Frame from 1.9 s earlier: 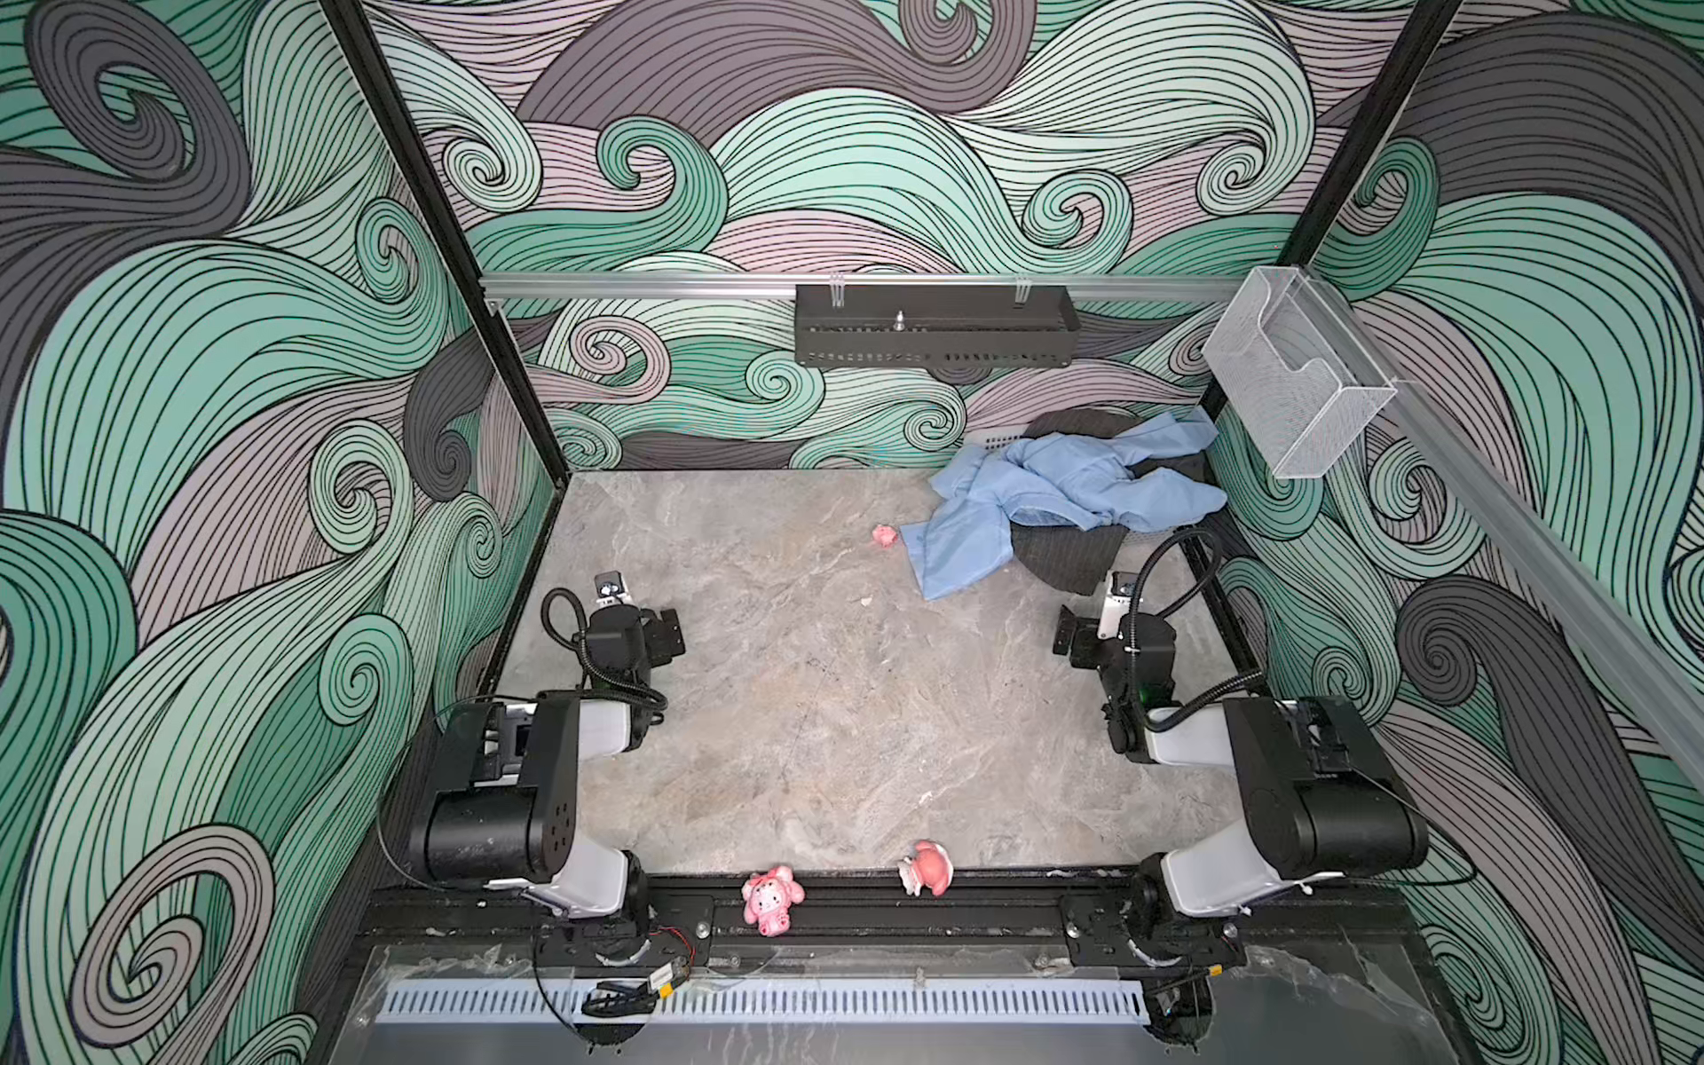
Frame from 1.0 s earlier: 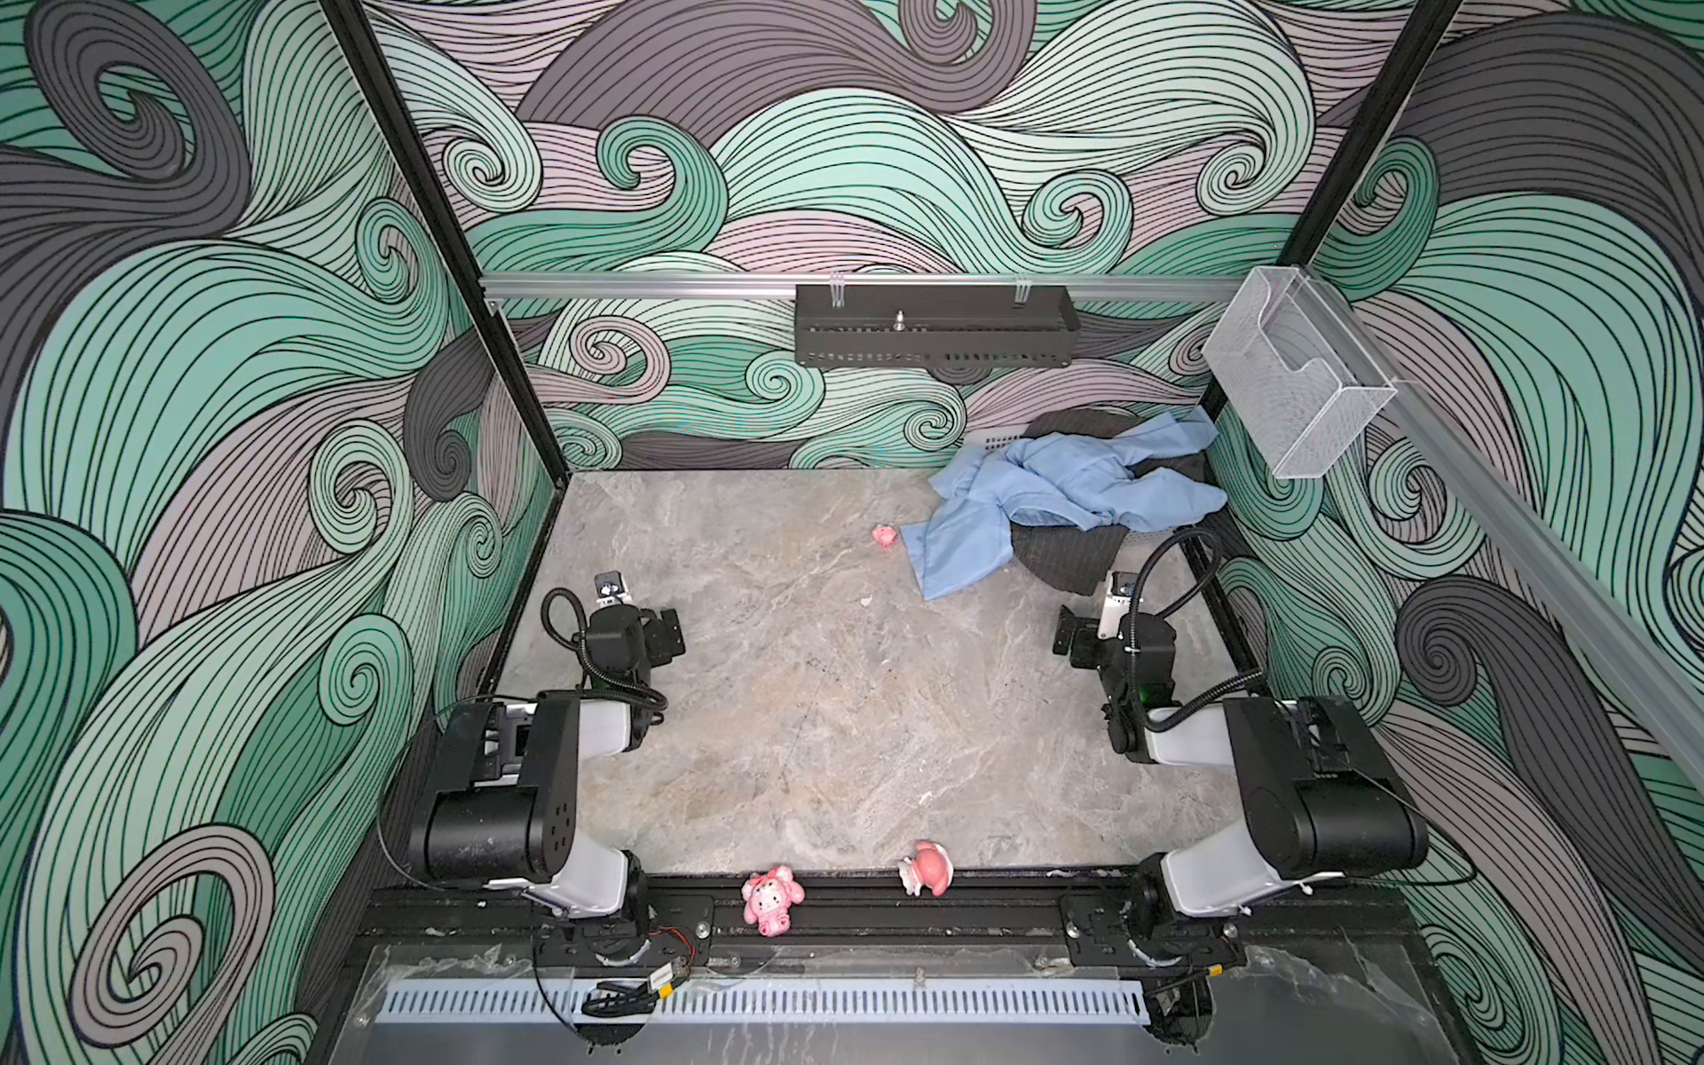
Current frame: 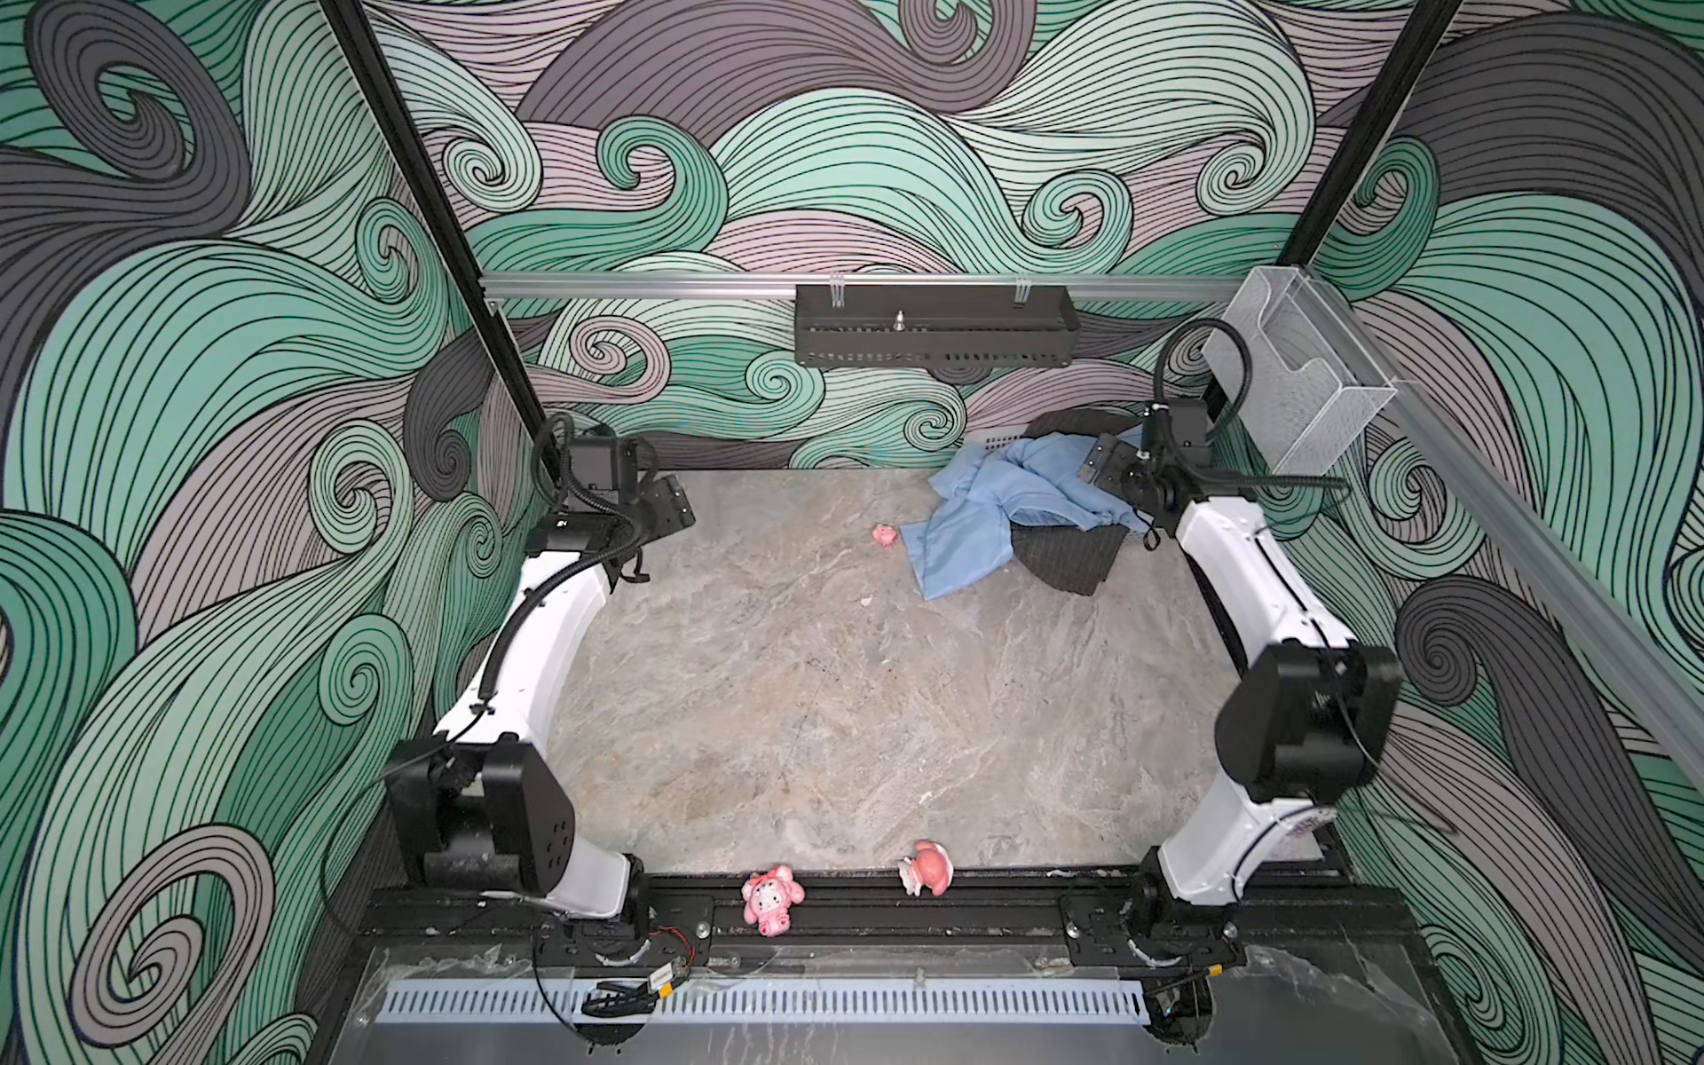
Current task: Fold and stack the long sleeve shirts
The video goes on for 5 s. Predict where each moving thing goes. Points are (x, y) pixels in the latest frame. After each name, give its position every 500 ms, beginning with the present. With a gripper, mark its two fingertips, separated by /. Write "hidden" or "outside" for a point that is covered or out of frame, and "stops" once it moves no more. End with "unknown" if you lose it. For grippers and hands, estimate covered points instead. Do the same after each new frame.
light blue long sleeve shirt: (1046, 493) (1046, 493) (1045, 491) (1033, 430) (914, 433) (857, 537) (877, 616) (887, 634) stops
left gripper: (682, 487)/(692, 519) (706, 517)/(716, 549) (712, 525)/(721, 557) (690, 530)/(696, 567) (667, 552)/(674, 595) (658, 565)/(666, 612) (670, 581)/(676, 627) (684, 590)/(691, 632) (696, 593)/(705, 629) (707, 596)/(719, 627) (674, 603)/(689, 632)
right gripper: (1097, 447)/(1086, 477) (1071, 441)/(1062, 467) (1061, 446)/(1056, 463) (1083, 349)/(1082, 366) (984, 314)/(986, 331) (890, 443)/(893, 459) (934, 540)/(935, 567) (935, 593)/(939, 627) (887, 645)/(898, 680) (839, 696)/(858, 733) (761, 716)/(785, 747)

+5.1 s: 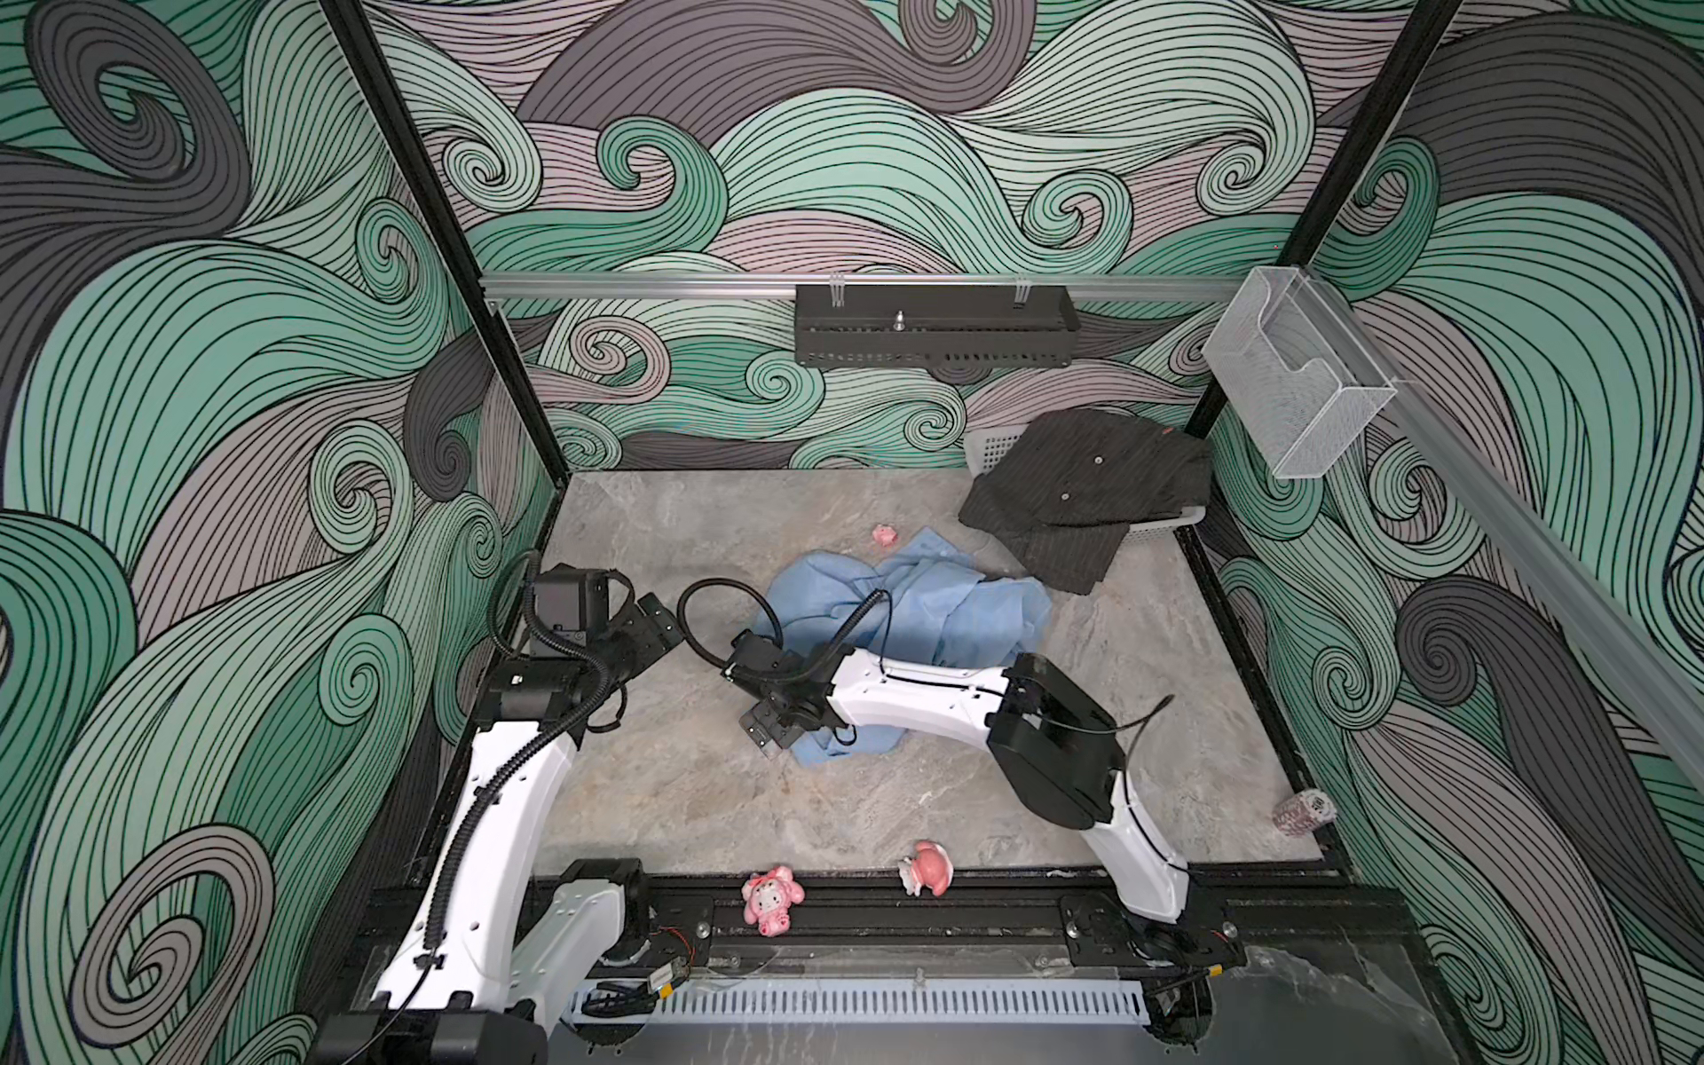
light blue long sleeve shirt: (889, 634) (908, 634) (921, 660) (940, 663) (948, 663) (844, 554) (795, 573) (807, 624) (820, 668) stops
left gripper: (663, 604)/(679, 634) (711, 607)/(714, 639) (807, 612)/(807, 631) (831, 602)/(804, 642) (860, 628)/(857, 636) (682, 423)/(676, 442) (675, 491)/(669, 512) (749, 597)/(746, 621) (784, 654)/(786, 681) (699, 589)/(697, 623) (674, 583)/(651, 635)
right gripper: (743, 716)/(767, 745) (857, 671)/(873, 692) (948, 666)/(953, 679) (977, 690)/(980, 703) (998, 682)/(1001, 695) (913, 551)/(916, 564) (892, 544)/(895, 557) (956, 609)/(967, 631) (1001, 669)/(1019, 701) (968, 694)/(986, 730) (956, 738)/(975, 766)

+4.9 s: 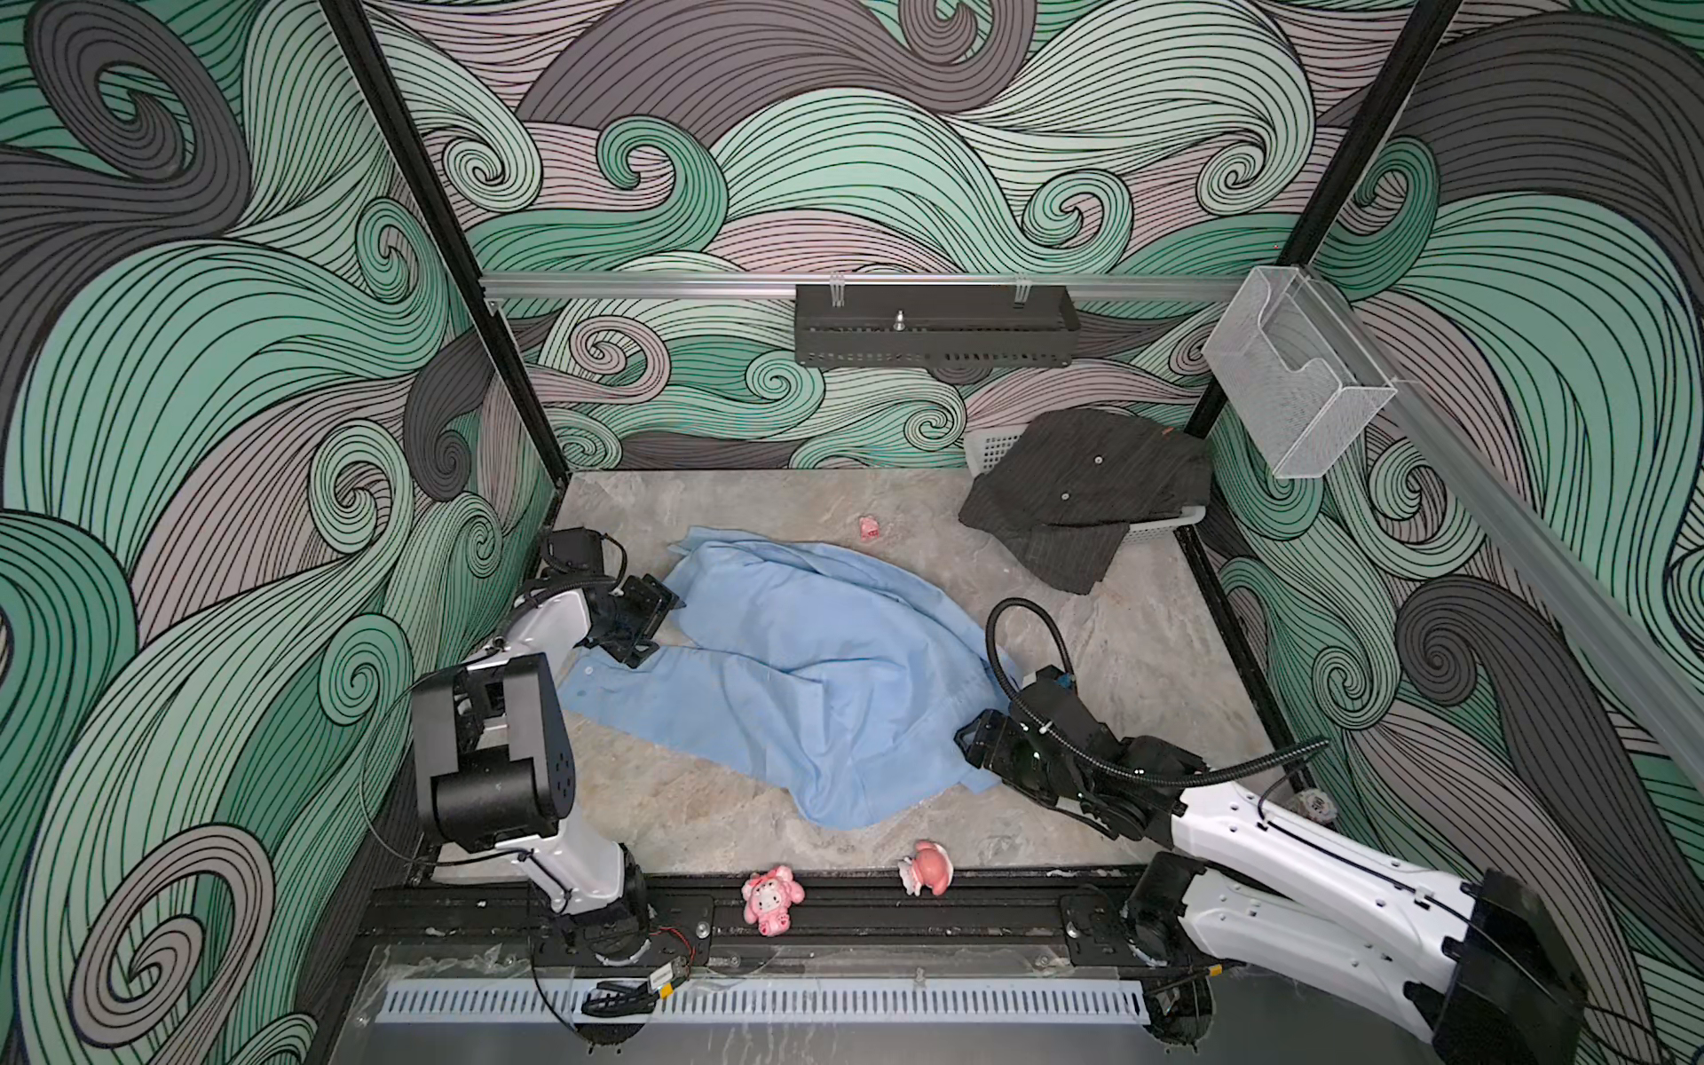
light blue long sleeve shirt: (812, 674) (812, 674) (836, 668) (847, 671) (848, 671) (851, 671) (852, 671) (849, 671) (849, 671) (856, 616) (851, 534)
left gripper: (674, 599)/(652, 652) (674, 540)/(647, 588) (682, 543)/(655, 580) (695, 570)/(668, 612) (689, 567)/(670, 604) (684, 573)/(682, 608) (674, 559)/(674, 570) (663, 556)/(663, 567) (656, 548)/(656, 558) (636, 476)/(634, 486) (623, 409)/(620, 420)
right gripper: (958, 735)/(980, 767) (950, 745)/(961, 764) (1028, 690)/(1030, 706) (1038, 674)/(1041, 692) (1022, 682)/(1034, 709) (1017, 703)/(1035, 729) (967, 730)/(969, 761) (849, 769)/(865, 809) (843, 785)/(861, 816) (961, 590)/(969, 609) (1012, 434)/(1015, 450)

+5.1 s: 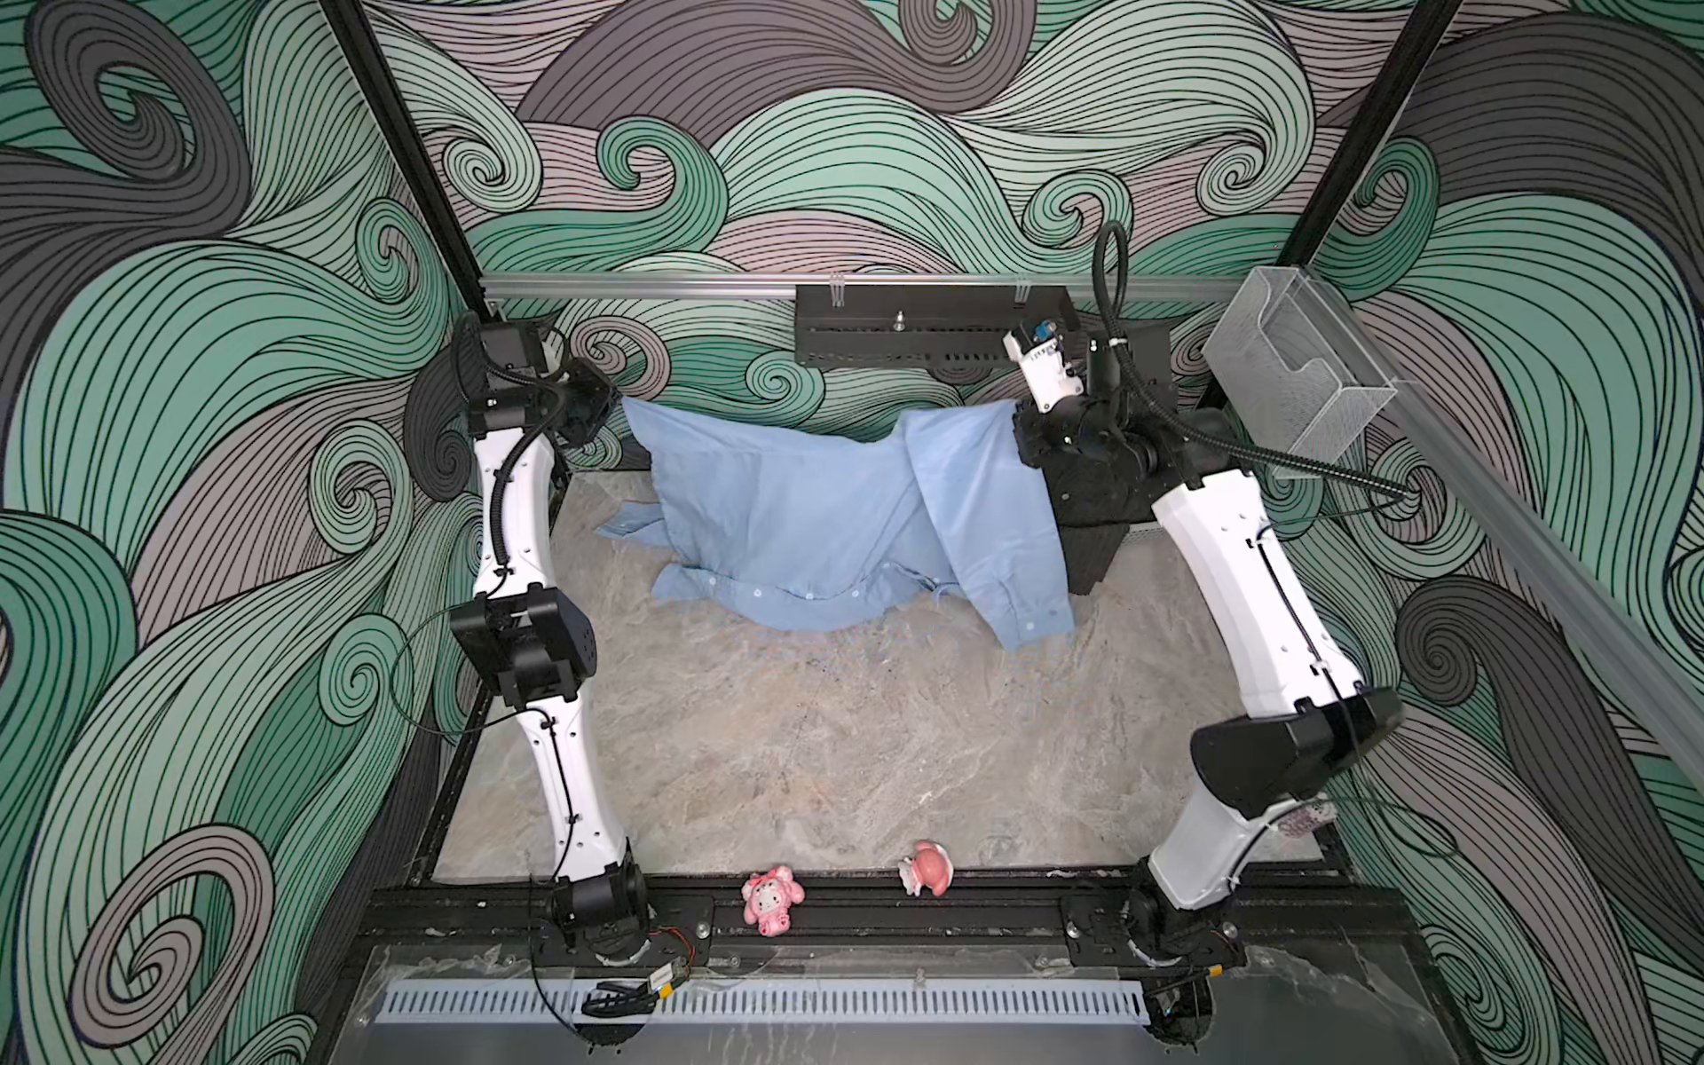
light blue long sleeve shirt: (849, 517) (839, 480) (847, 583) (855, 578) (791, 389) (817, 527) (833, 635) (832, 671) stops
left gripper: (620, 397)/(618, 407) (603, 404)/(601, 414) (634, 594)/(631, 604) (626, 477)/(623, 487) (549, 277)/(549, 298) (595, 478)/(593, 493) (632, 626)/(627, 642) (645, 620)/(627, 654) (650, 581)/(624, 619) (652, 577)/(633, 603) (655, 573)/(642, 586)
right gripper: (1017, 407)/(1020, 423) (1040, 418)/(1042, 436) (1022, 631)/(1030, 647) (998, 530)/(1004, 543) (1033, 386)/(1038, 402) (1021, 551)/(1027, 565) (1023, 686)/(1030, 704) (1005, 667)/(1023, 700) (959, 569)/(981, 601) (948, 567)/(963, 591) (937, 565)/(946, 582)

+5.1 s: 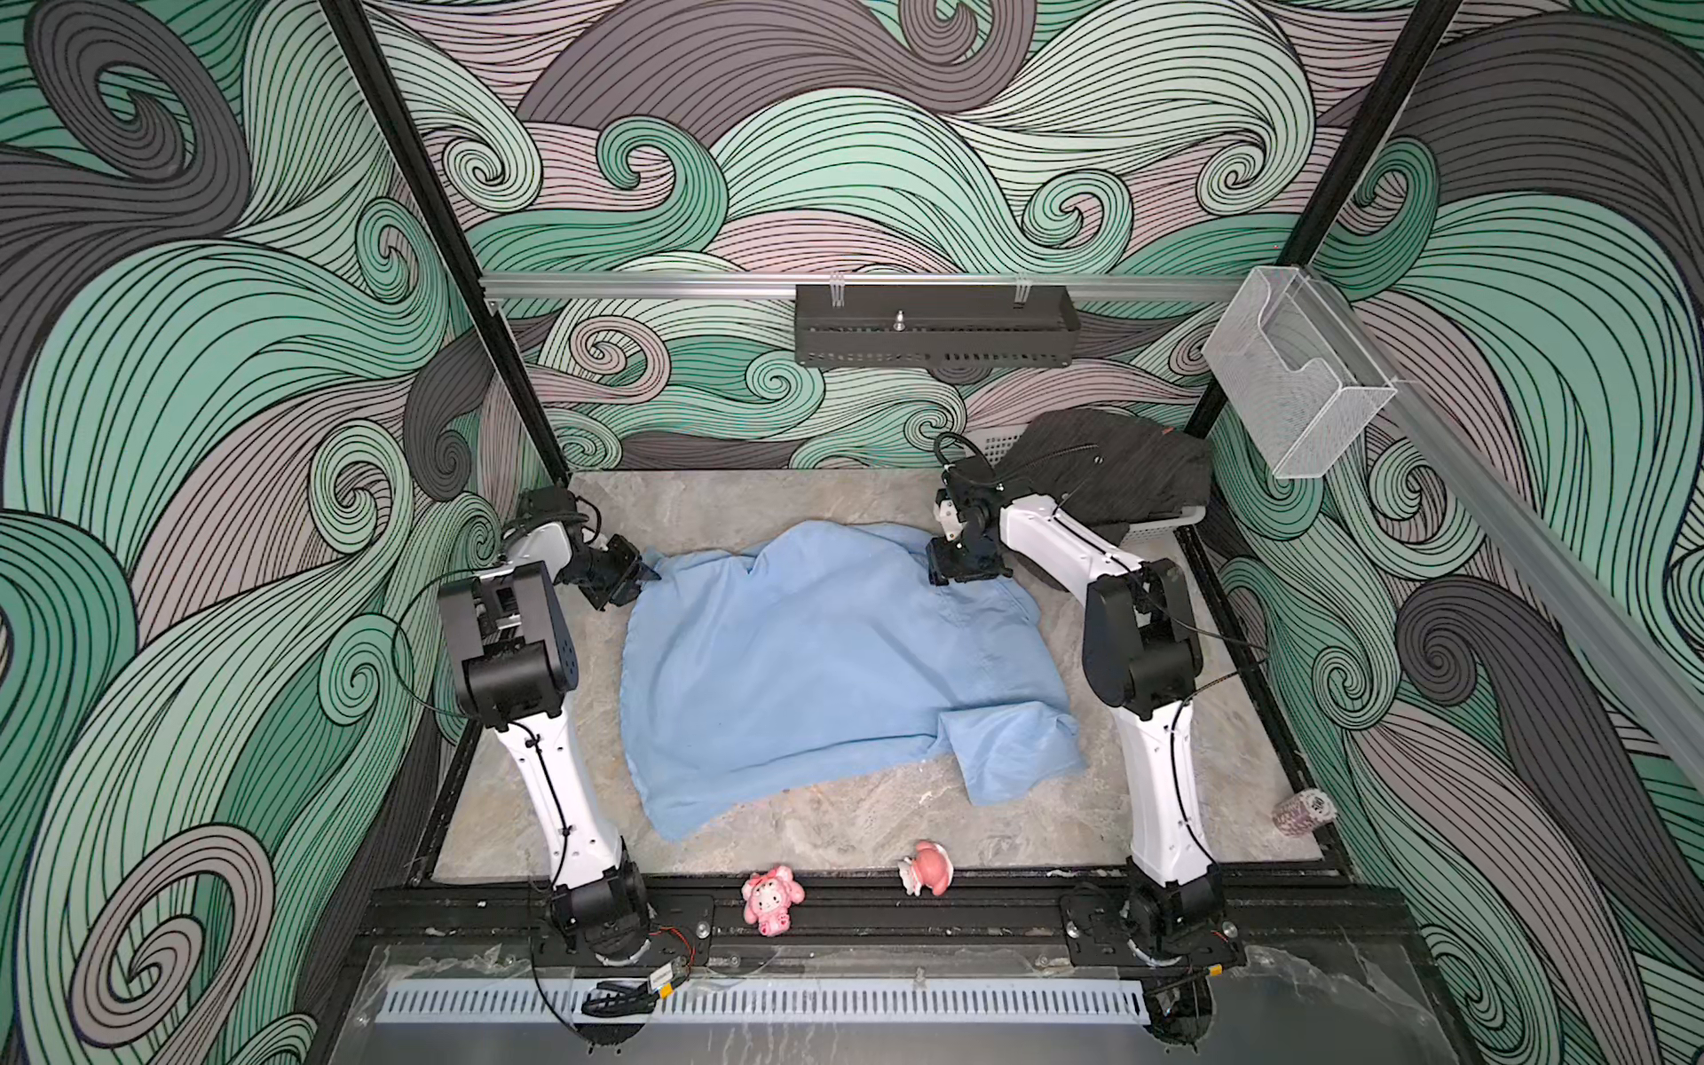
light blue long sleeve shirt: (833, 671) (799, 671) (817, 722) (856, 730) (884, 737) (892, 740) (892, 740) (892, 733) (900, 702) (921, 687) (921, 687)
left gripper: (655, 572)/(644, 583) (575, 551)/(572, 562) (612, 610)/(607, 620) (731, 675)/(724, 687) (812, 737)/(804, 749) (825, 772)/(817, 783) (820, 767)/(811, 780) (809, 733)/(797, 756) (777, 680)/(772, 708) stops
right gripper: (934, 564)/(942, 580) (972, 588)/(980, 604) (1006, 655)/(1017, 668) (915, 553)/(924, 578) (840, 525)/(852, 555) (809, 588)/(827, 615) (810, 619)/(825, 638) (831, 588)/(844, 601) (906, 494)/(915, 505) (893, 516)/(904, 533) (857, 607)/(871, 631)

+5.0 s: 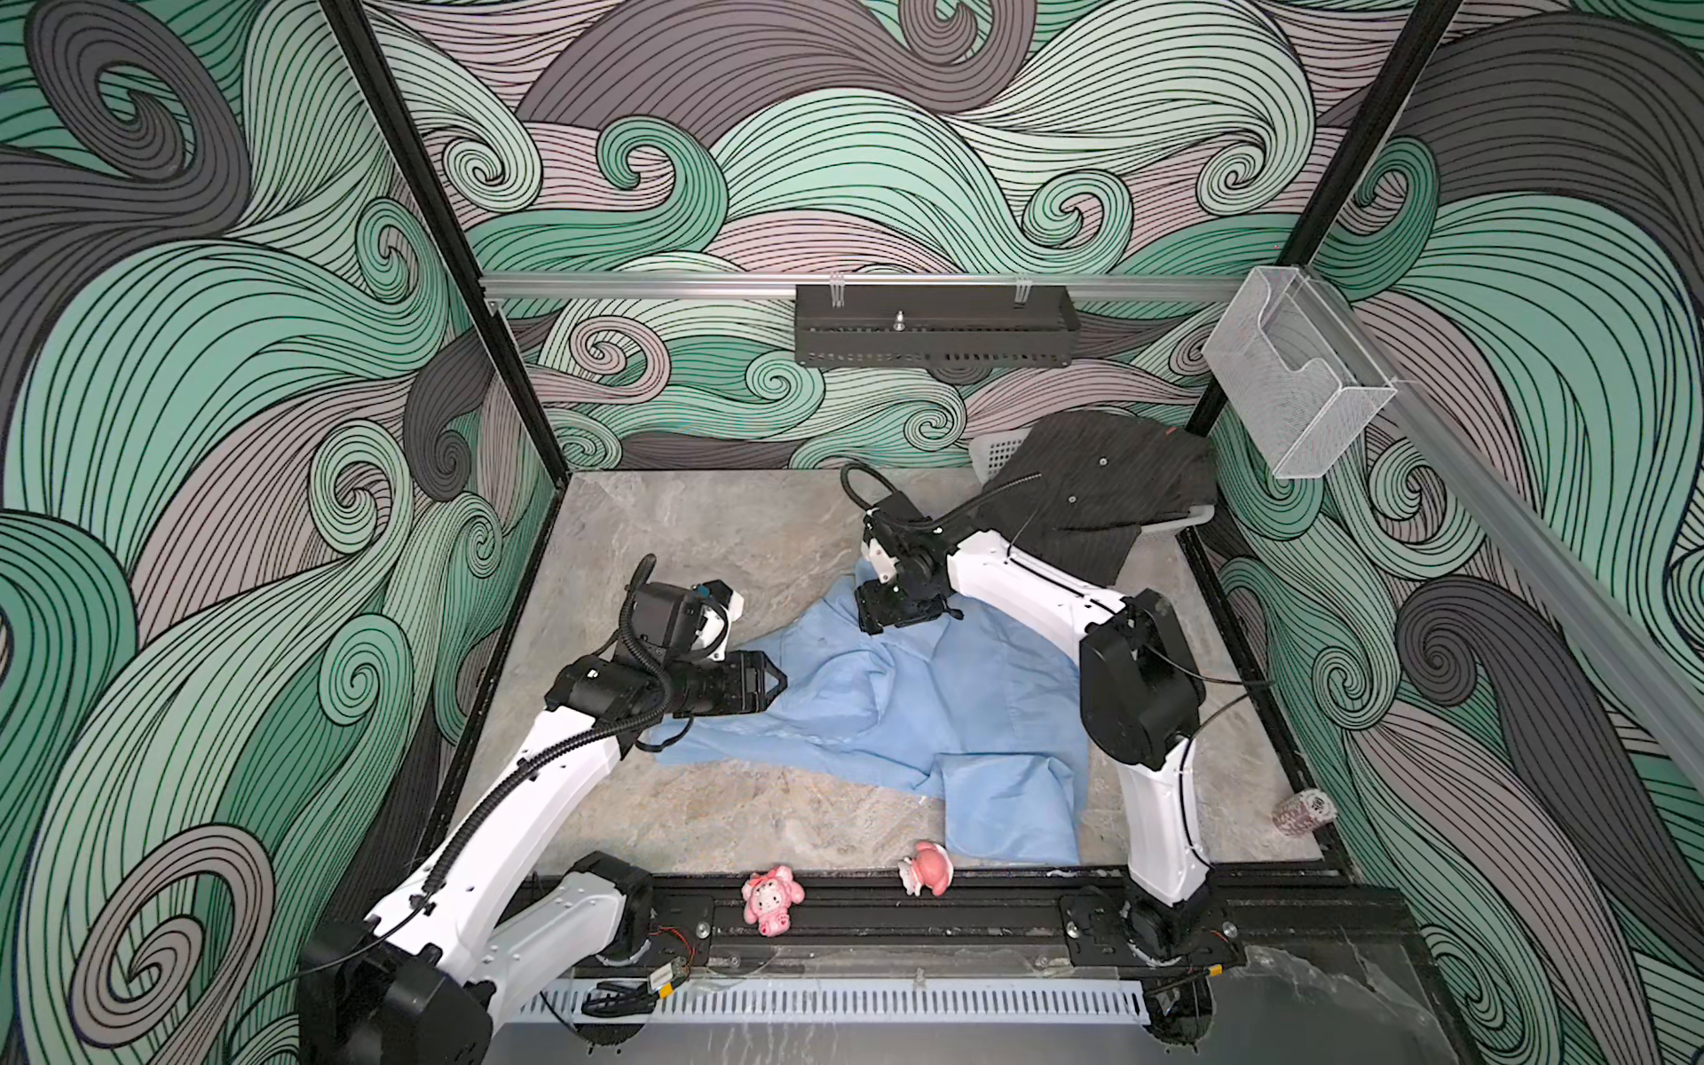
left gripper: (785, 674)/(777, 700) (797, 675)/(789, 700) (837, 669)/(822, 696) (866, 662)/(844, 696) (868, 675)/(851, 711) (879, 671)/(868, 692) (822, 633)/(814, 650) (752, 605)/(742, 623) (741, 622)/(720, 650) (762, 659)/(736, 690) (783, 687)/(759, 716)
right gripper: (857, 607)/(871, 631) (921, 612)/(933, 632) (1001, 634)/(1011, 653) (1022, 663)/(1033, 682) (1027, 663)/(1038, 682) (1028, 663)/(1038, 682) (1028, 663)/(1038, 682) (1038, 624)/(1047, 658) stops

